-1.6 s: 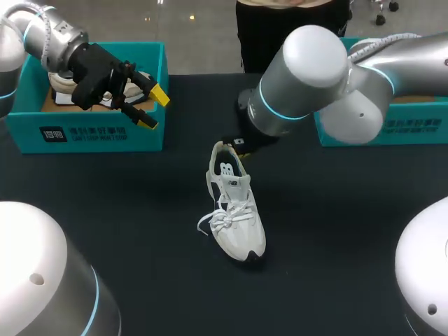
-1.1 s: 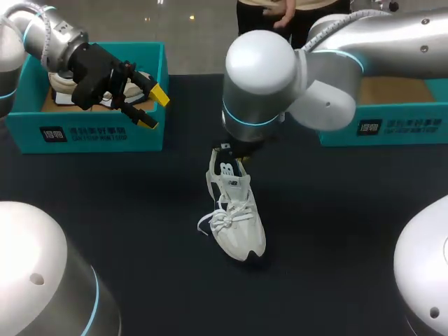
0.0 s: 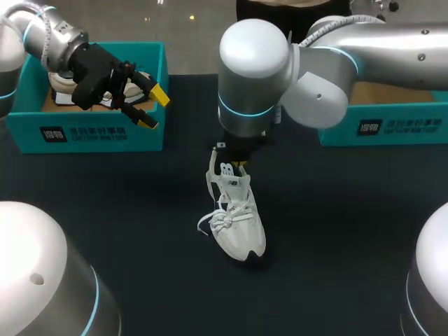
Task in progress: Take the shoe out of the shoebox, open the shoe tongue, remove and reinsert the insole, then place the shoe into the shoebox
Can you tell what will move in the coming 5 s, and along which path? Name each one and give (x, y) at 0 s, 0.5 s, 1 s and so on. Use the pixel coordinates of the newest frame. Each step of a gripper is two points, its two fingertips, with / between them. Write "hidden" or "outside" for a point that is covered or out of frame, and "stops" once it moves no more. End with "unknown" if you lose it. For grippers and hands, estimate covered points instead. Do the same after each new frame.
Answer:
right gripper: (237, 167)/(241, 165) (235, 174)/(239, 174) (234, 182)/(238, 182) (232, 187)/(236, 187) (230, 188)/(234, 188) (228, 188)/(232, 188) (227, 187)/(232, 187) (232, 187)/(236, 187) (235, 187)/(239, 187) (235, 184)/(239, 184) (237, 178)/(241, 178)

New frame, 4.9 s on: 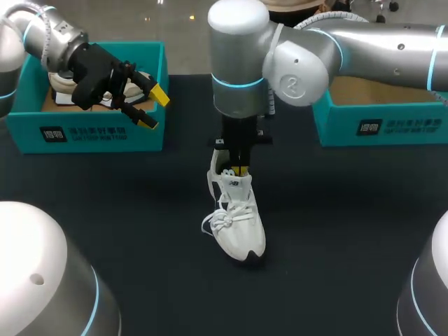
right gripper: (237, 178)/(242, 178) (235, 179)/(240, 179) (234, 181)/(238, 181) (232, 182)/(236, 182) (225, 183)/(244, 182) (217, 184)/(252, 183) (213, 183)/(255, 183) (212, 181)/(255, 182) (216, 186)/(262, 188) (230, 195)/(247, 195) (229, 189)/(240, 189)

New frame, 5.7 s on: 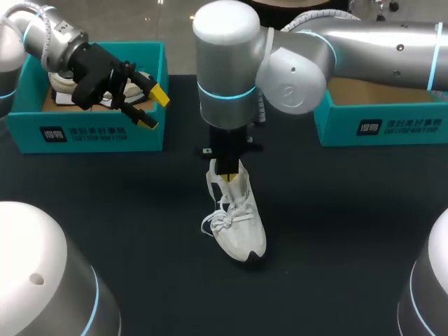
right gripper: (227, 182)/(230, 182) (233, 181)/(237, 180) (236, 171)/(239, 169) (227, 169)/(229, 166) (230, 167)/(230, 163) (227, 164)/(227, 157) (225, 162)/(224, 151) (224, 166)/(223, 147) (225, 167)/(223, 155) (226, 164)/(225, 159) (228, 158)/(227, 153)

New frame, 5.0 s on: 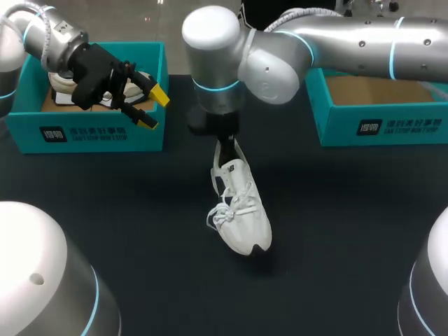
white sneaker: (239, 200) (246, 163) (243, 148) (253, 144) (288, 119) (341, 94) (361, 89) (379, 86) (406, 84) (432, 82) (441, 78)
right gripper: (228, 158)/(227, 153) (231, 120)/(230, 115) (233, 103)/(232, 98) (239, 100)/(238, 95) (272, 78)/(271, 73) (325, 53)/(324, 49) (345, 49)/(344, 44) (363, 48)/(361, 43) (395, 46)/(394, 41) (427, 44)/(426, 40) (446, 43)/(446, 39)

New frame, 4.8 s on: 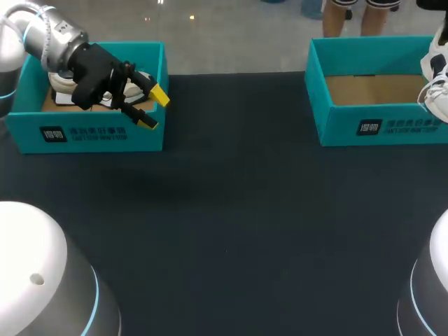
white sneaker: (447, 81) (432, 73) (415, 64) (409, 55) (405, 50) (404, 64) (399, 81) (395, 96) (393, 102) stops
right gripper: (446, 43)/(445, 39) (447, 43)/(447, 40) (447, 44)/(447, 42) (447, 41)/(447, 40) (447, 40)/(447, 40) (447, 54)/(447, 54) (447, 71)/(447, 71) (444, 88)/(447, 88) (438, 95)/(444, 95) (432, 99)/(447, 99) (429, 95)/(447, 96)

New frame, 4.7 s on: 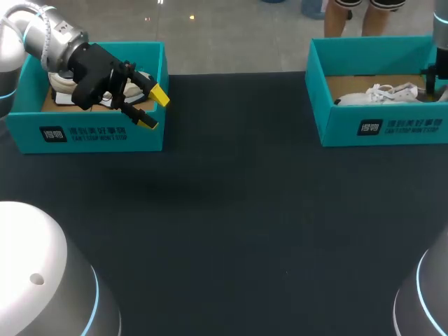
left gripper: (153, 129)/(167, 104) (153, 129)/(167, 104) (153, 129)/(167, 104) (141, 122)/(158, 101) (109, 104)/(135, 91) (85, 90)/(119, 86) (68, 84)/(106, 85) (52, 81)/(91, 84) (47, 75)/(85, 79) (42, 69)/(79, 73) (39, 66)/(77, 69)
right gripper: (429, 100)/(447, 100) (428, 92)/(447, 93) (427, 84)/(447, 86) (427, 79)/(447, 81) (427, 80)/(447, 82) (427, 80)/(447, 82) (426, 79)/(447, 82) (423, 81)/(447, 83) (416, 93)/(442, 91) (408, 104)/(436, 99) (405, 117)/(442, 111)

